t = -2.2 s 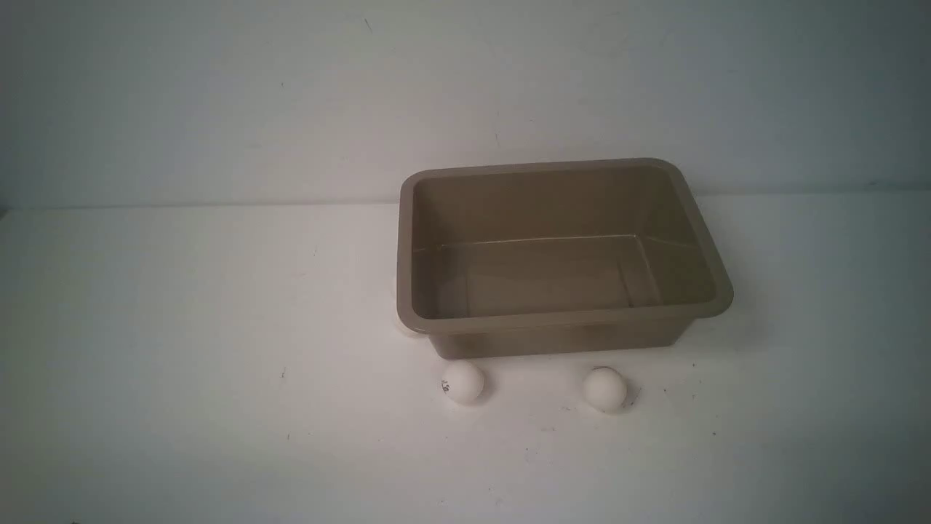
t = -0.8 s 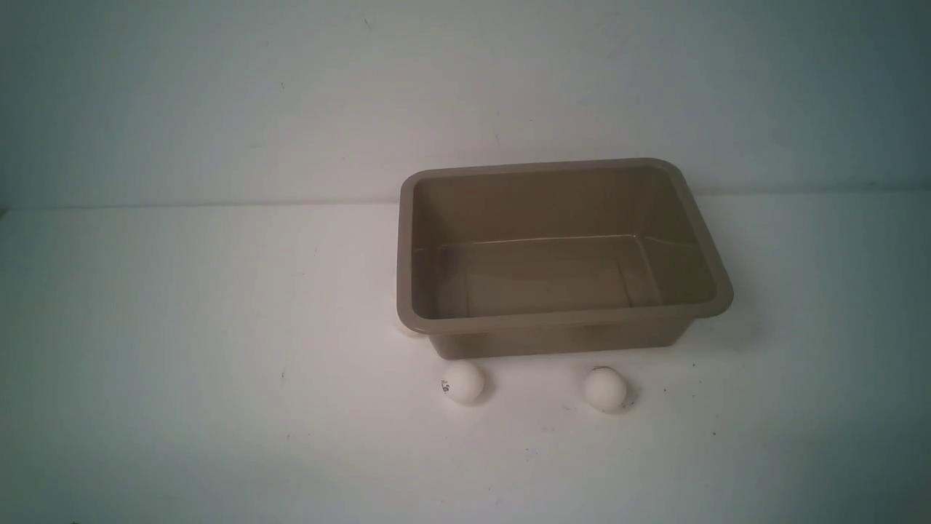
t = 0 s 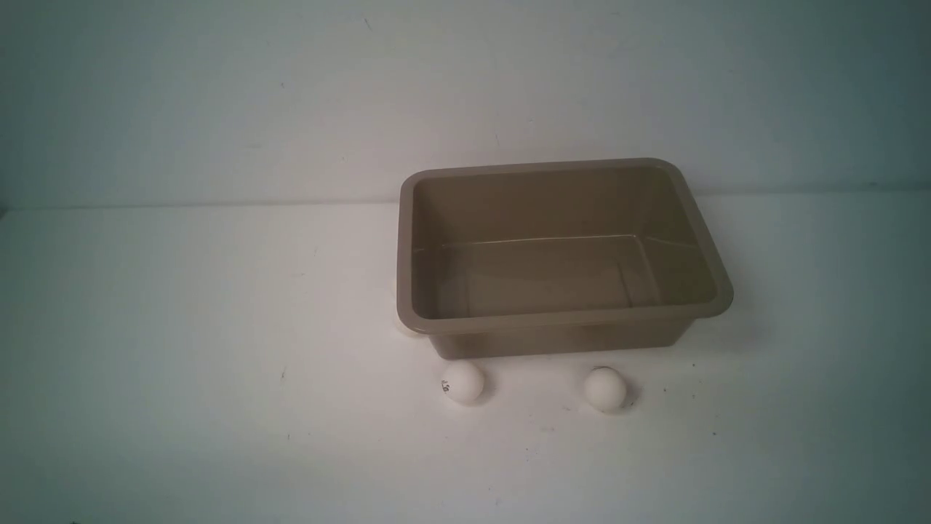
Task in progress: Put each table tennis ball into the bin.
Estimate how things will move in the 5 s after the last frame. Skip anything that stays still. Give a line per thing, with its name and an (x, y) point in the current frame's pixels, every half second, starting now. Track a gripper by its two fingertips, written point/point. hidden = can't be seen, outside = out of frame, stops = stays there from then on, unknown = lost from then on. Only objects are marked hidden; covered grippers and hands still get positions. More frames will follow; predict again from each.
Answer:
robot's left gripper: outside outside outside (6, 489)/(70, 478) (40, 483)/(90, 470) (25, 434)/(94, 452) (7, 483)/(84, 516) outside/(32, 496) (85, 323)/(144, 356) (204, 253)/(254, 284) (200, 228)/(252, 259)
robot's right gripper: outside outside outside outside outside outside (882, 438)/outside (883, 427)/outside (812, 389)/(852, 342) (648, 258)/(687, 213) (625, 303)/(679, 283)

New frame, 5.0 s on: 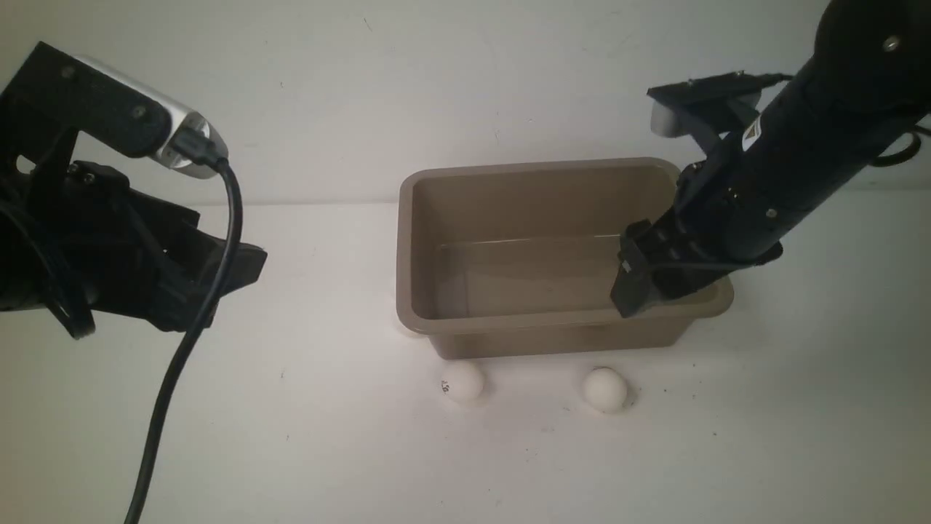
white table tennis ball: (605, 389) (605, 389) (605, 389) hidden hidden hidden hidden hidden hidden (598, 198) hidden
robot's left gripper: (200, 228)/(252, 259) (198, 221)/(250, 255) (196, 213)/(248, 247) (194, 207)/(247, 240) (194, 207)/(247, 240) (194, 207)/(247, 240) (194, 207)/(247, 240) (193, 206)/(246, 239) (193, 205)/(246, 238) (194, 207)/(247, 240) (205, 224)/(256, 257)
robot's right gripper: (625, 303)/(679, 283) (666, 423)/(721, 402) (613, 381)/(664, 363) (585, 386)/(633, 365) (576, 385)/(623, 364) (575, 403)/(622, 383) (583, 405)/(614, 391) (586, 364)/(618, 348) (594, 241)/(628, 220) (592, 227)/(623, 213) (587, 221)/(625, 205)

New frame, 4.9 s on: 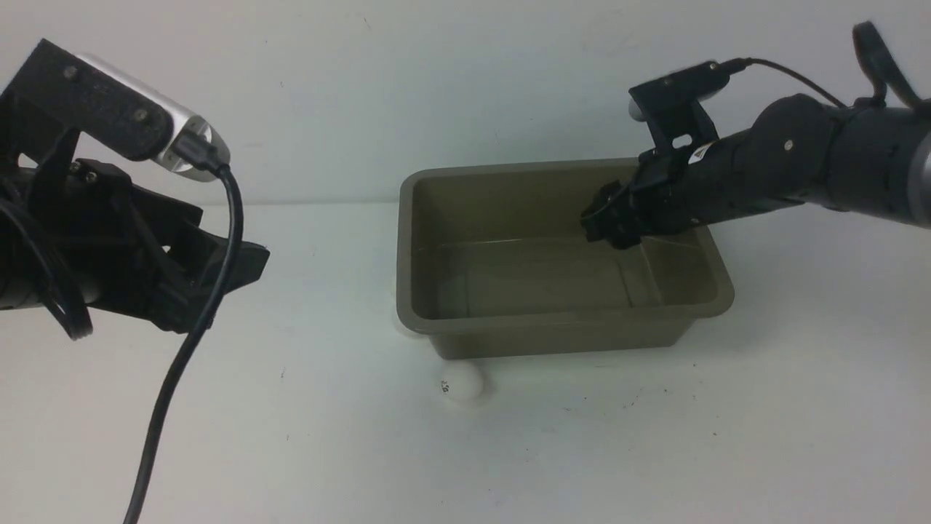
white table tennis ball: hidden (574, 289) (551, 291) (547, 303) (543, 302) (542, 293) (542, 289) stops
white table tennis ball: (463, 381) (463, 381) (463, 381) (463, 381) (463, 381) hidden hidden hidden hidden hidden (473, 320)
robot's left gripper: (203, 224)/(254, 258) (205, 224)/(256, 257) (283, 304)/(323, 333) (367, 329)/(402, 356) (416, 364)/(458, 382) (445, 371)/(486, 385) (436, 378)/(477, 387) (428, 389)/(469, 398) (427, 383)/(461, 391) (438, 398)/(471, 407) (460, 338)/(495, 349)
robot's right gripper: (590, 223)/(623, 208) (591, 160)/(638, 139) (604, 77)/(659, 47) (607, 106)/(659, 73) (613, 108)/(664, 73) (615, 104)/(666, 66) (616, 96)/(667, 55) (617, 92)/(668, 51) (617, 88)/(668, 47) (617, 81)/(669, 39) (618, 72)/(670, 29)

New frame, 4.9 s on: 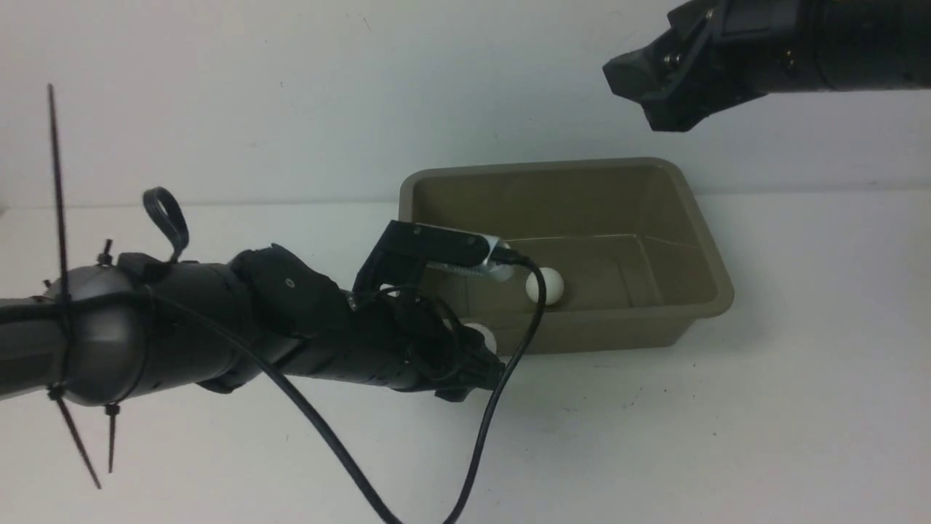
white table tennis ball: (474, 345) (470, 220) (494, 271) (505, 286) (509, 278) (511, 277) (511, 285) (512, 293) (520, 298) (529, 298) (533, 300)
robot's left gripper: (459, 356)/(493, 367) (456, 227)/(491, 242) (490, 227)/(523, 243) (494, 232)/(536, 255) (386, 232)/(421, 265) (339, 260)/(360, 302) (354, 260)/(369, 303) (376, 279)/(390, 319) (424, 299)/(437, 341) (408, 299)/(425, 339) (408, 305)/(419, 328)

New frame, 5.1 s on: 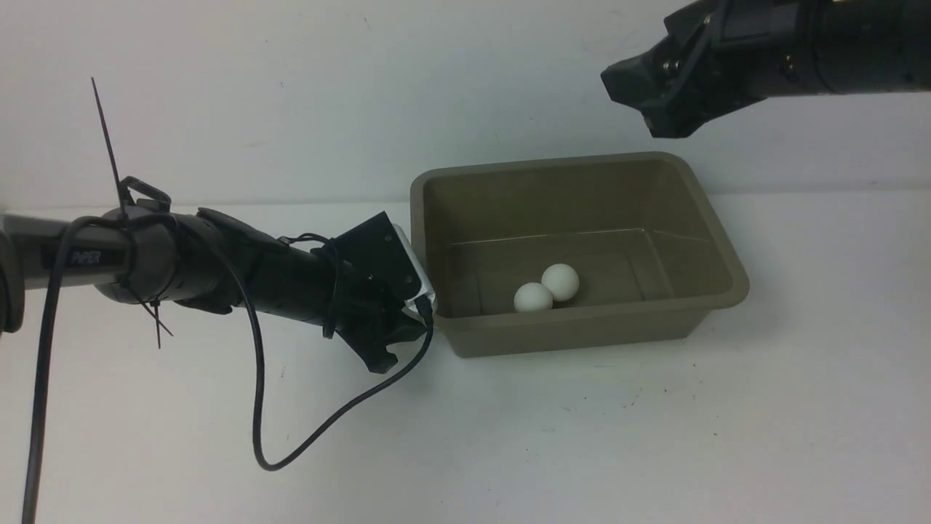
white table tennis ball: (412, 316) (413, 279) (440, 221) (474, 198) (500, 234) (497, 275) (490, 295) stops
white table tennis ball: hidden hidden hidden (409, 296) (411, 308) (412, 321) (406, 329) (402, 333) (402, 335) (402, 335) hidden
robot's left gripper: (410, 307)/(421, 329) (416, 269)/(427, 294) (434, 190)/(447, 217) (493, 168)/(505, 194) (536, 192)/(546, 218) (529, 184)/(544, 223) (446, 174)/(465, 205) (390, 278)/(405, 305) (391, 309)/(406, 335) (408, 322)/(425, 347) (408, 331)/(422, 351)

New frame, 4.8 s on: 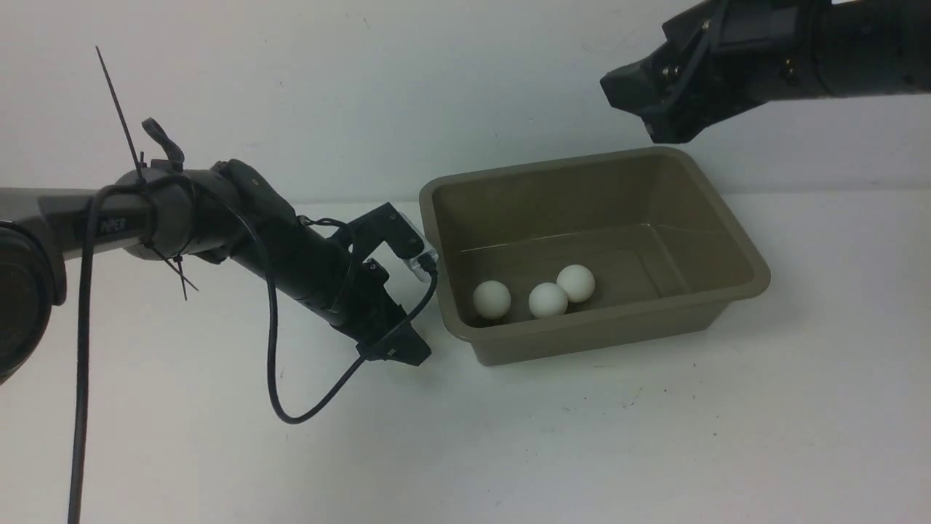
white table tennis ball: (576, 282) (576, 282) (576, 282) (576, 282) (584, 278) (622, 255) (650, 238) stops
white table tennis ball: (548, 301) (548, 301) (548, 301) (548, 301) (550, 304) (564, 306) (573, 295) (568, 285) (563, 284) stops
white table tennis ball: hidden hidden (431, 204) (485, 199) (514, 288) (531, 331) (546, 326) (557, 322) (557, 322) (551, 322) (547, 322)
robot's left gripper: (409, 332)/(425, 356) (407, 324)/(422, 344) (428, 173)/(446, 199) (494, 209)/(511, 234) (500, 202)/(524, 238) (449, 125)/(481, 169) outside/(345, 47) outside/(362, 19) outside/(377, 9) outside/(384, 1) outside/(395, 15)
robot's right gripper: (615, 88)/(665, 43) (615, 88)/(665, 43) (615, 88)/(665, 43) (614, 90)/(663, 45) (613, 97)/(662, 54) (619, 80)/(670, 35) outside outside outside (859, 461)/(930, 412) (879, 516)/outside

